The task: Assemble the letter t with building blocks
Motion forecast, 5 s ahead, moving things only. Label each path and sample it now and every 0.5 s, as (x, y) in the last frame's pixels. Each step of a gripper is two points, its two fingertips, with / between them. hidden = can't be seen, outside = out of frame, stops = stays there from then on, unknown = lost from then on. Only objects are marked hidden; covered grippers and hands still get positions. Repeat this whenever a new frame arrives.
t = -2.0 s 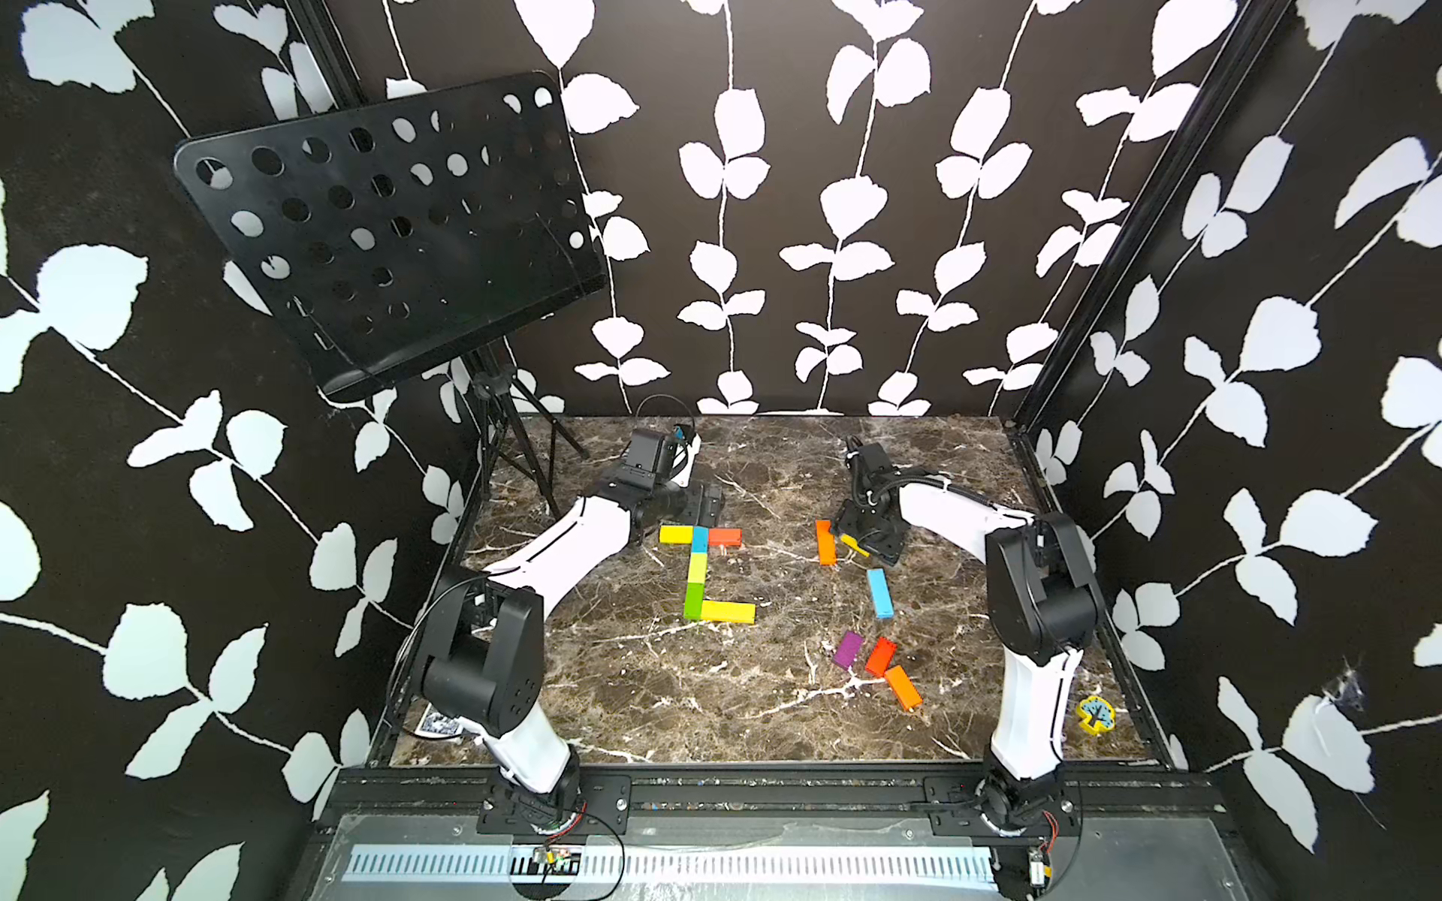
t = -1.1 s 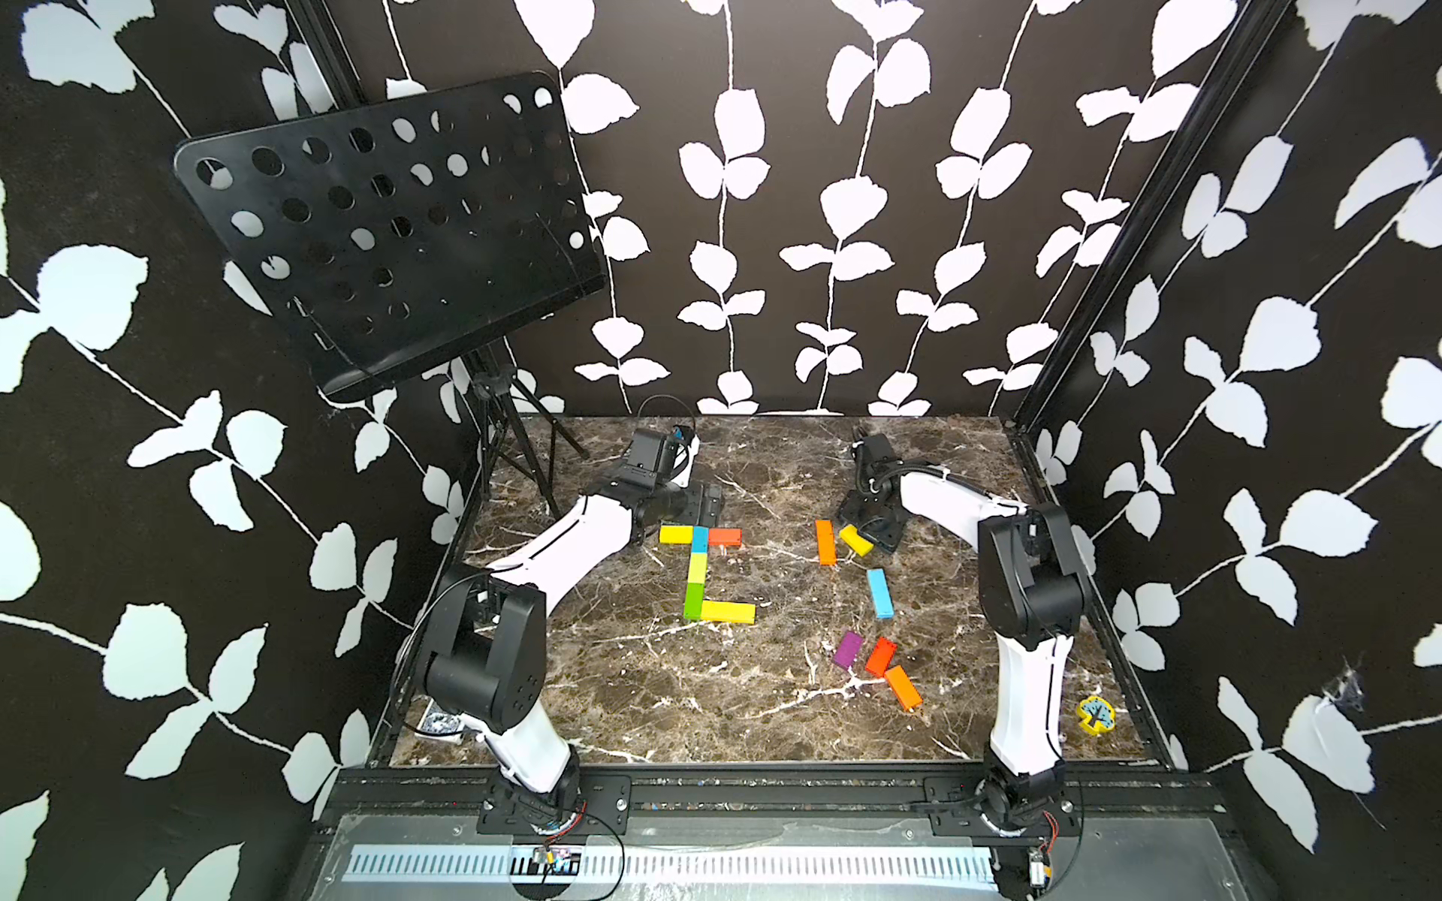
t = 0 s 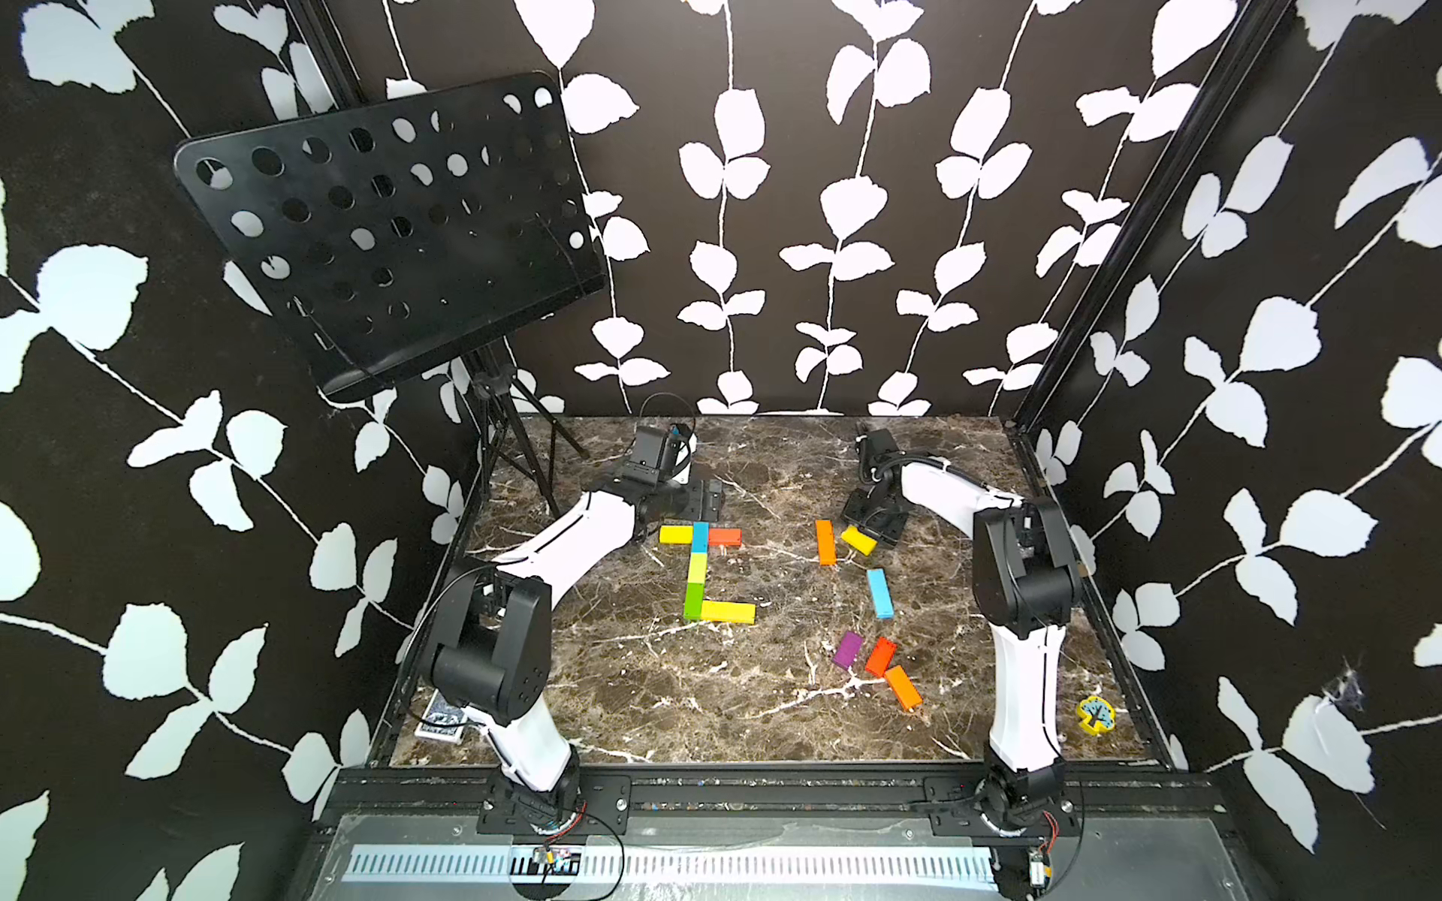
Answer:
robot's right gripper: (846, 528)/(874, 543) (840, 528)/(870, 535) (839, 529)/(871, 530) (840, 536)/(873, 538) (842, 538)/(873, 541) (842, 543)/(873, 546) (838, 522)/(880, 527) (861, 499)/(892, 505) (852, 513)/(872, 519) (845, 520)/(861, 524) (843, 523)/(859, 528)

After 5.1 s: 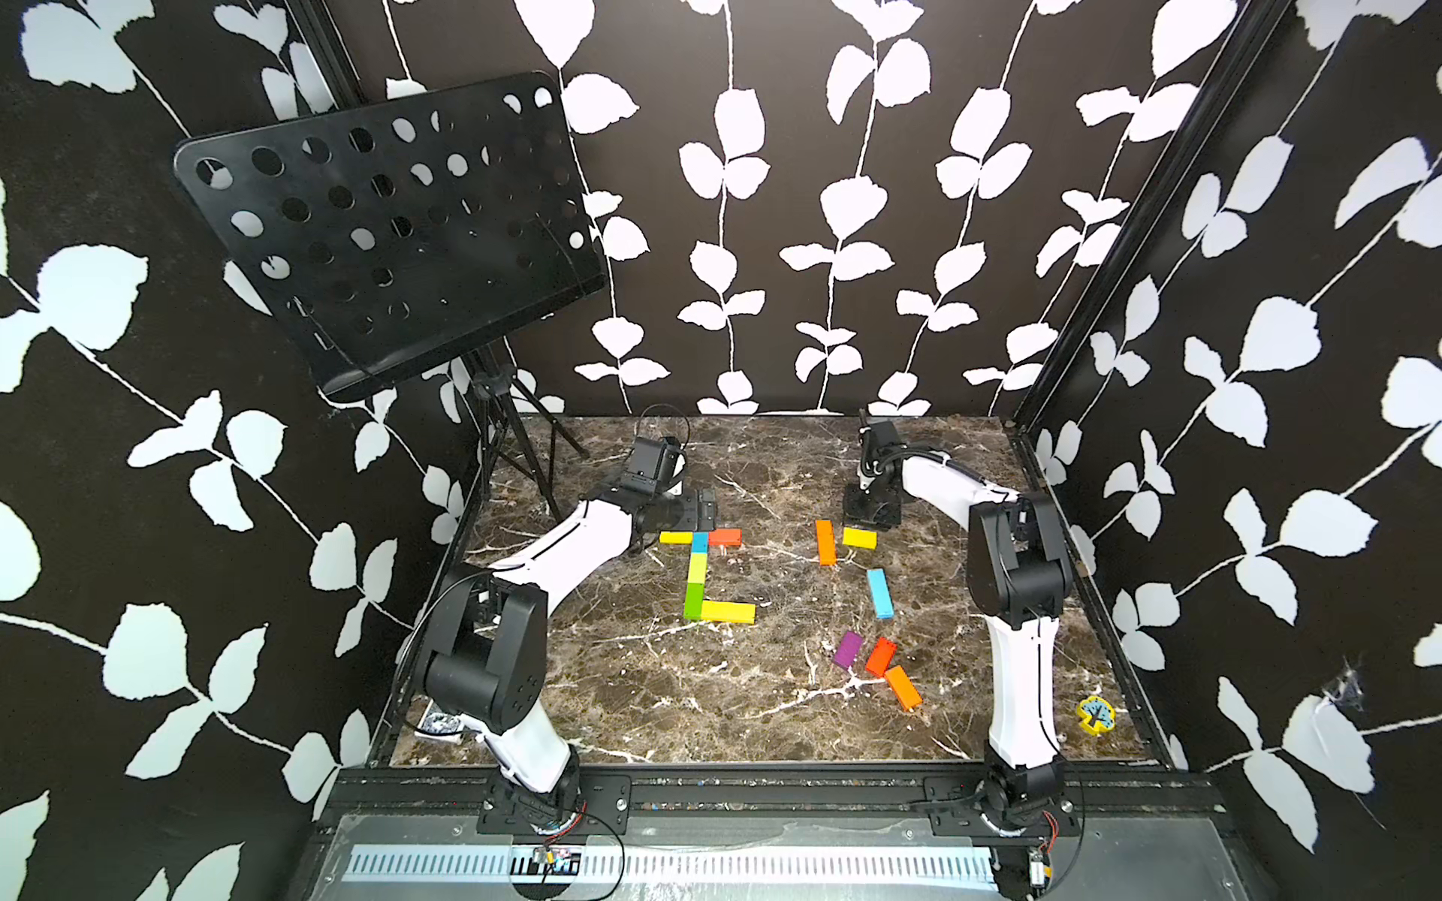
robot's right gripper: (841, 523)/(859, 527) (836, 505)/(872, 506) (852, 520)/(885, 491) (851, 540)/(861, 518) (853, 546)/(860, 526) stops

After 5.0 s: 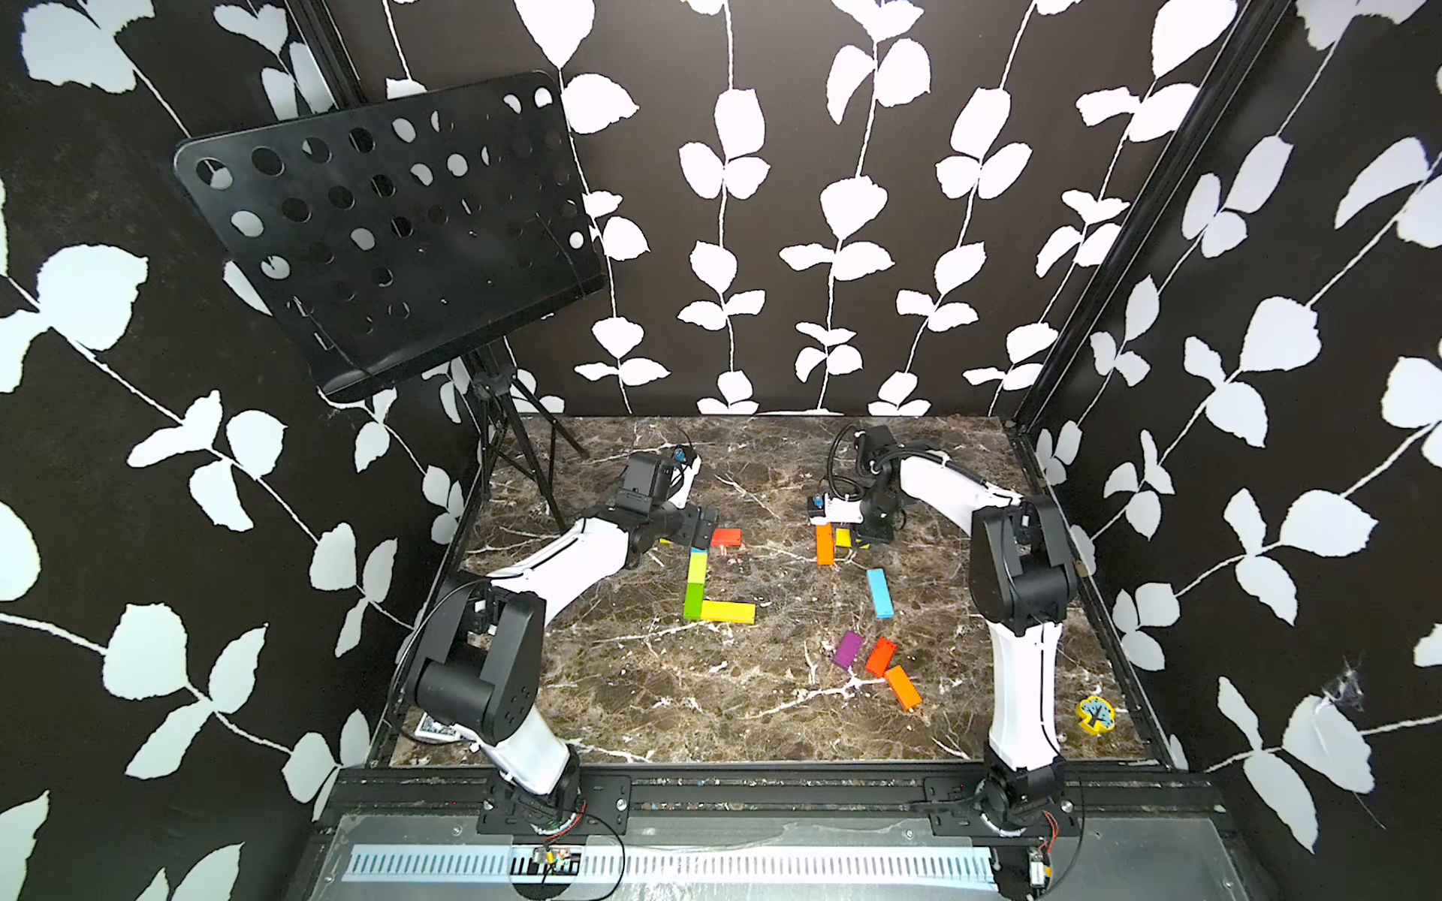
robot's left gripper: (669, 507)/(715, 521) (669, 507)/(715, 520) (669, 508)/(716, 520) (669, 508)/(716, 520) (671, 511)/(716, 523) (672, 513)/(718, 525) (694, 499)/(738, 517) (756, 551)/(794, 575) (794, 604)/(827, 630) (820, 635)/(846, 657) (836, 635)/(860, 656)
robot's right gripper: (852, 544)/(852, 533) (850, 547)/(849, 536) (848, 550)/(847, 539) (847, 552)/(846, 538) (846, 558)/(844, 538) (843, 564)/(842, 521) (854, 492)/(870, 443) (868, 568)/(912, 547) (900, 587)/(953, 583) (899, 620)/(951, 626) (899, 622)/(950, 628)

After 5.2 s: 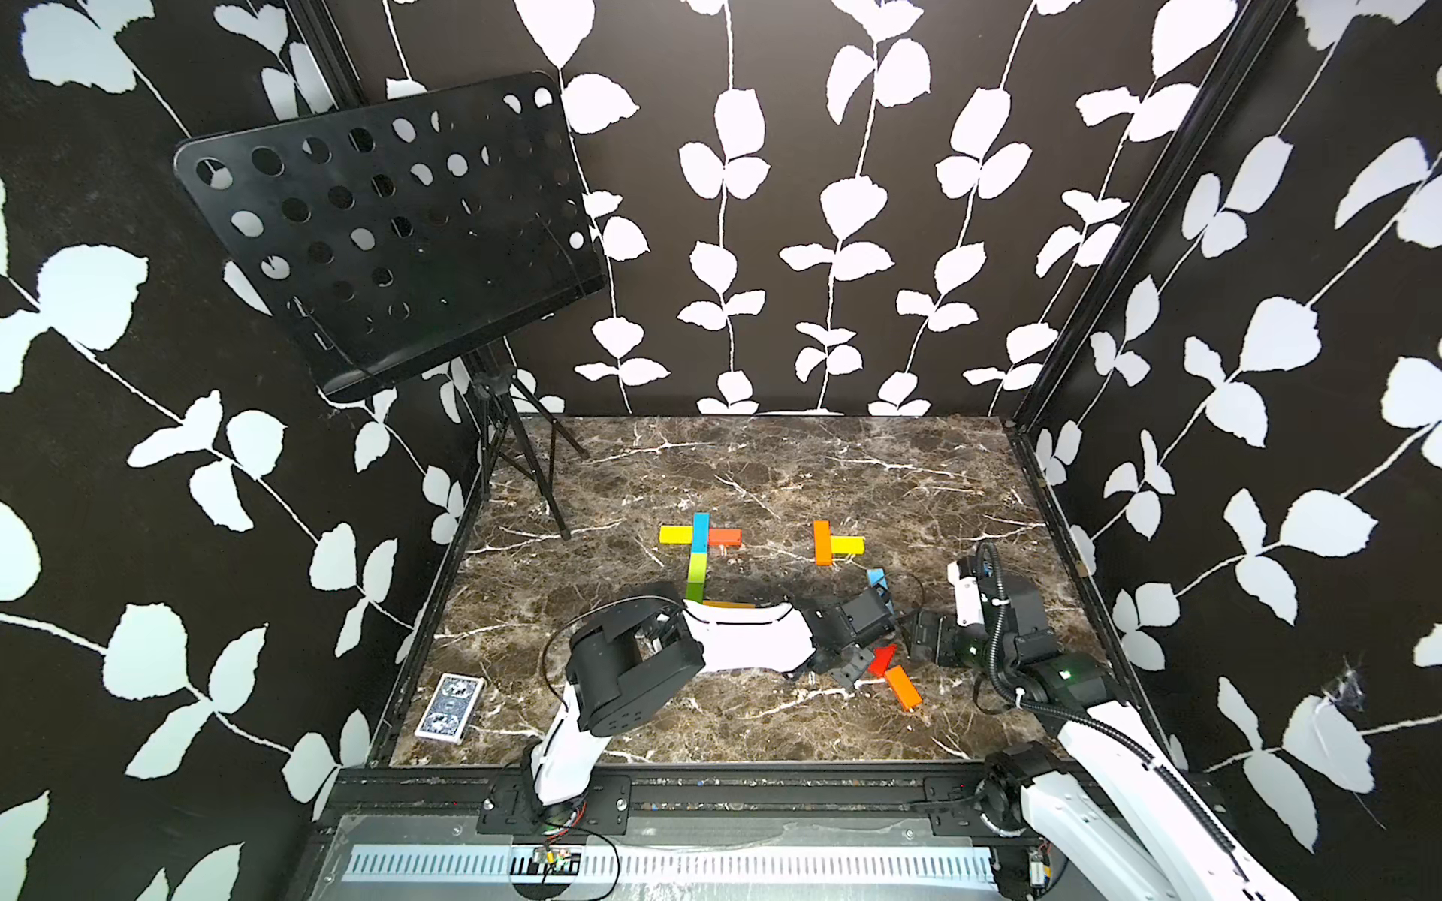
purple block: hidden hidden hidden (807, 563) (805, 537) (800, 526) (796, 533) (796, 541) stops
robot's left gripper: (835, 640)/(857, 660) (836, 644)/(853, 659) (817, 643)/(827, 654) (791, 555)/(796, 568) (793, 517)/(795, 530) (791, 520)/(793, 532) (791, 532)/(792, 544) stops
robot's right gripper: (899, 621)/(950, 628) (898, 622)/(948, 628) (889, 607)/(939, 611) (867, 552)/(912, 553) (865, 537)/(907, 539) (864, 536)/(904, 536) (860, 545)/(898, 548) (854, 544)/(890, 548) stops

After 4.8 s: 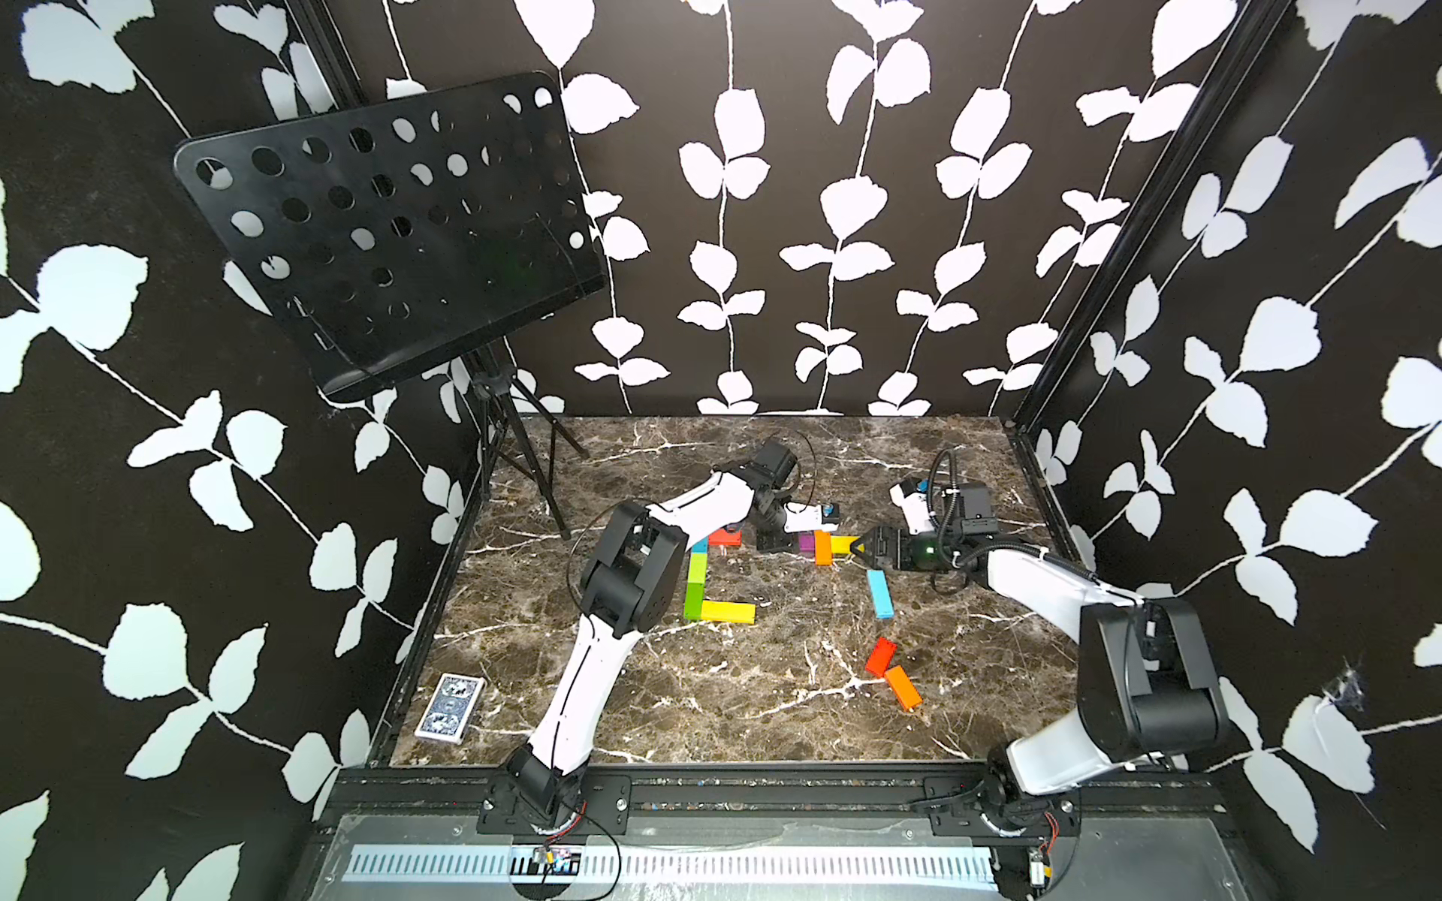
robot's left gripper: (797, 538)/(798, 550) (797, 540)/(798, 551) (797, 537)/(798, 555) (800, 529)/(801, 558) (793, 511)/(803, 533) (774, 525)/(775, 526) (772, 546)/(772, 546) (774, 546)/(778, 547) (777, 548)/(783, 549) (766, 539)/(780, 543) (770, 510)/(814, 536)
robot's right gripper: (853, 547)/(887, 551) (852, 548)/(886, 552) (851, 548)/(885, 552) (851, 549)/(885, 553) (851, 549)/(885, 553) (850, 554)/(884, 559) (849, 557)/(882, 563) (848, 557)/(881, 563) (848, 557)/(881, 563) (852, 554)/(885, 559) (860, 584)/(889, 584)

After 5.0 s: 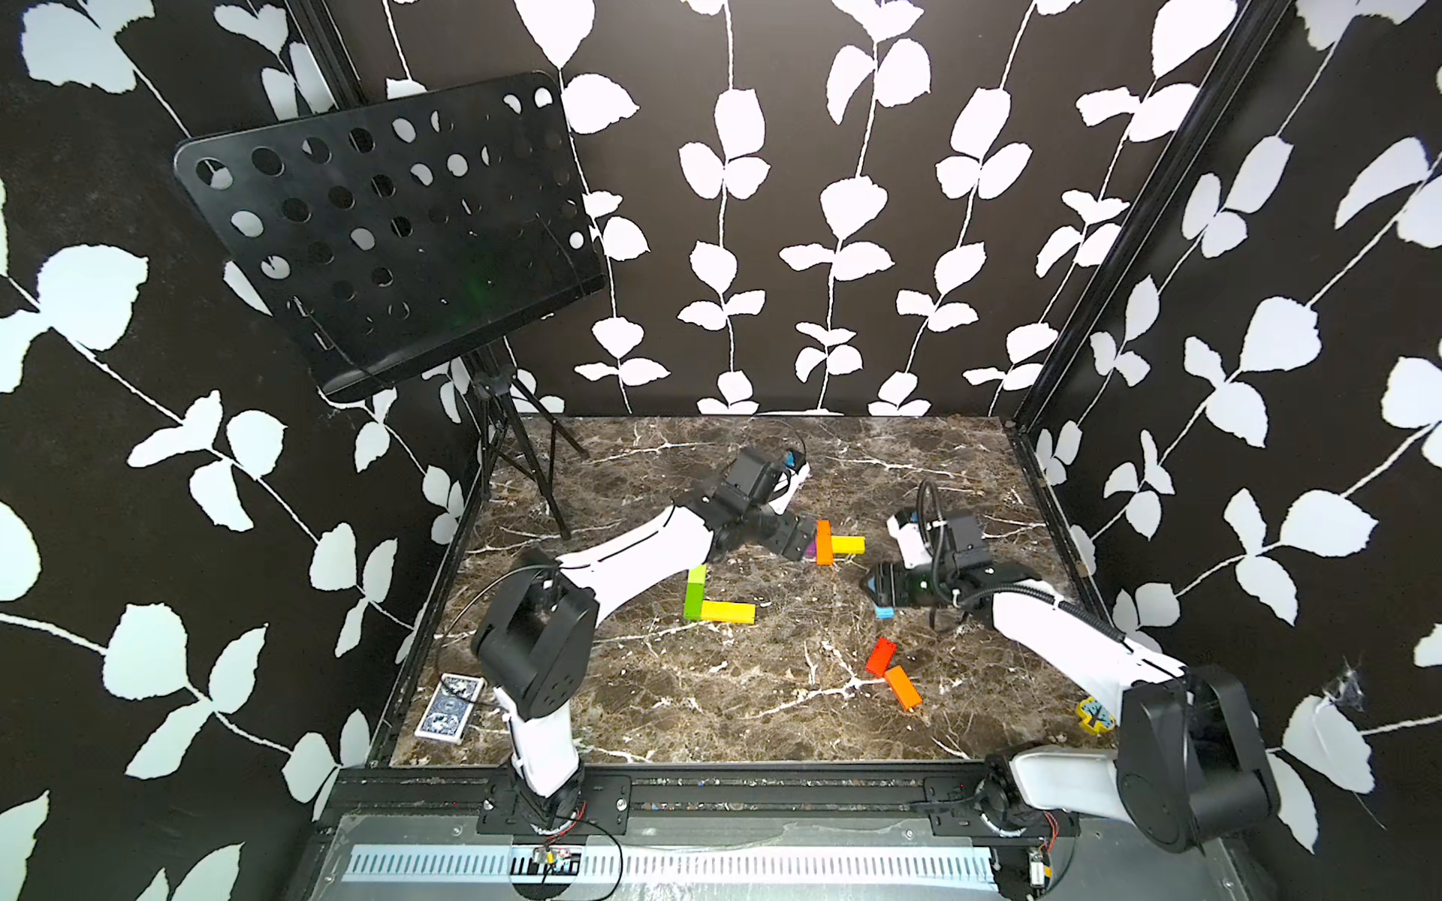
red block: (881, 655) (881, 655) (881, 655) (881, 657) (881, 659) (874, 652) (858, 631) (842, 610) (832, 597) stops
robot's left gripper: (770, 510)/(814, 536) (763, 569)/(802, 605) (791, 601)/(824, 637) (786, 592)/(822, 629) (779, 605)/(814, 644) (780, 603)/(815, 642) (753, 560)/(792, 588) (731, 549)/(772, 571) (720, 545)/(761, 564) stops
robot's right gripper: (860, 584)/(889, 584) (865, 616)/(892, 618) (875, 622)/(905, 626) (878, 650)/(901, 656) (869, 648)/(891, 654) (867, 646)/(882, 650) (838, 617)/(853, 619) (826, 601)/(840, 603) (819, 589)/(833, 590) stops

